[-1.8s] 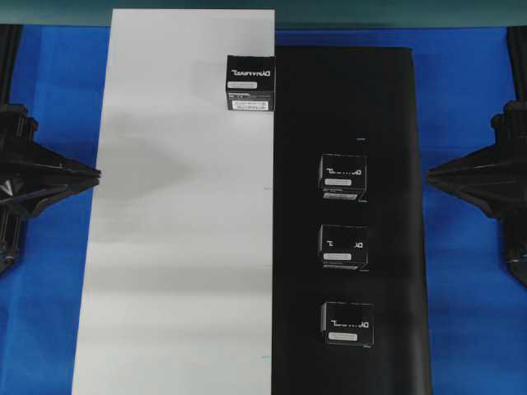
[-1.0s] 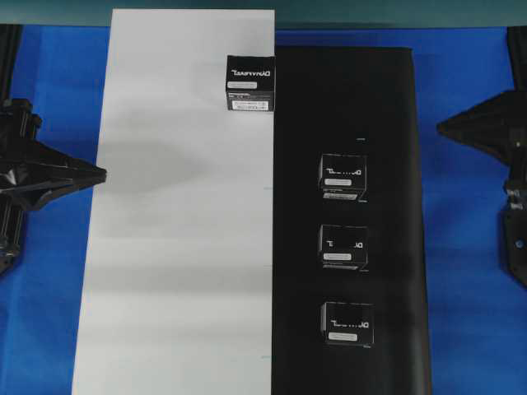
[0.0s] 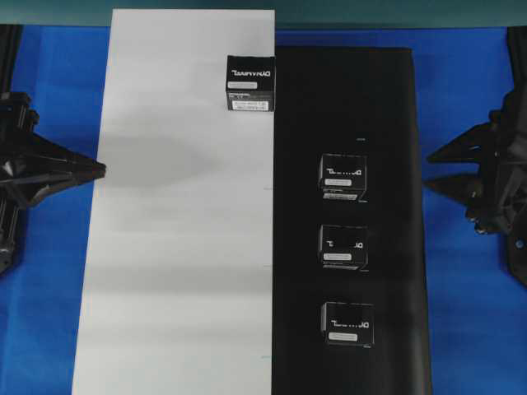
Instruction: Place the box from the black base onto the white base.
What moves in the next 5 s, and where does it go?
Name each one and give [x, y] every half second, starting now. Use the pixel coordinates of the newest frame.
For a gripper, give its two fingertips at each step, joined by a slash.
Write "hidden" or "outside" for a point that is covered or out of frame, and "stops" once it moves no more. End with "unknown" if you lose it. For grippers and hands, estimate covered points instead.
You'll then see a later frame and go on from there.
black Dynamixel box: [343, 177] [343, 177] [343, 177] [343, 177] [343, 177] [342, 172] [342, 173] [342, 175] [343, 177] [353, 163] [360, 151]
robot's right gripper: [424, 188]/[431, 159] [403, 201]/[409, 145] [375, 203]/[378, 147] [361, 204]/[364, 148] [346, 204]/[349, 149] [342, 198]/[346, 144] [342, 202]/[345, 148] [341, 201]/[343, 157] [344, 201]/[345, 168] [353, 189]/[354, 160] [365, 174]/[367, 143]

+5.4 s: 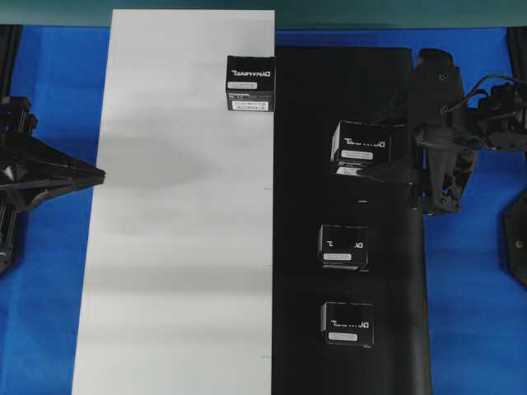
black Dynamixel box: [361, 149] [359, 139] [310, 147] [267, 154] [246, 158] stops
robot's left gripper: [101, 170]/[101, 170] [101, 170]/[101, 170] [97, 168]/[97, 168] [92, 173]/[92, 173] [91, 173]/[91, 173] [92, 174]/[92, 174] [92, 176]/[92, 176] stops
robot's right gripper: [364, 173]/[364, 141] [364, 164]/[363, 129] [327, 171]/[325, 135] [266, 178]/[265, 144] [249, 180]/[248, 147] [251, 181]/[250, 149] [253, 182]/[253, 150] [254, 200]/[254, 138] [253, 198]/[255, 136] [285, 193]/[285, 129] [317, 191]/[318, 124]

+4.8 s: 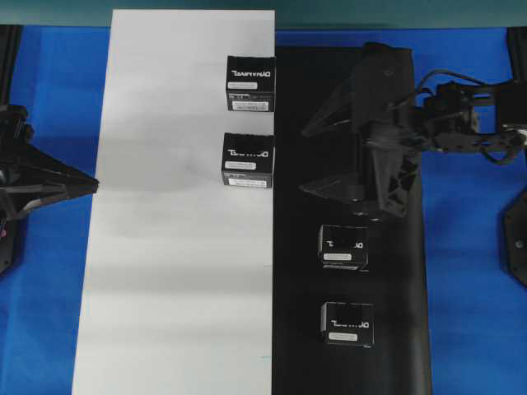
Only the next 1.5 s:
robot's right gripper: [306, 192]/[306, 126] [335, 189]/[337, 121] [361, 191]/[361, 121] [367, 193]/[367, 123]

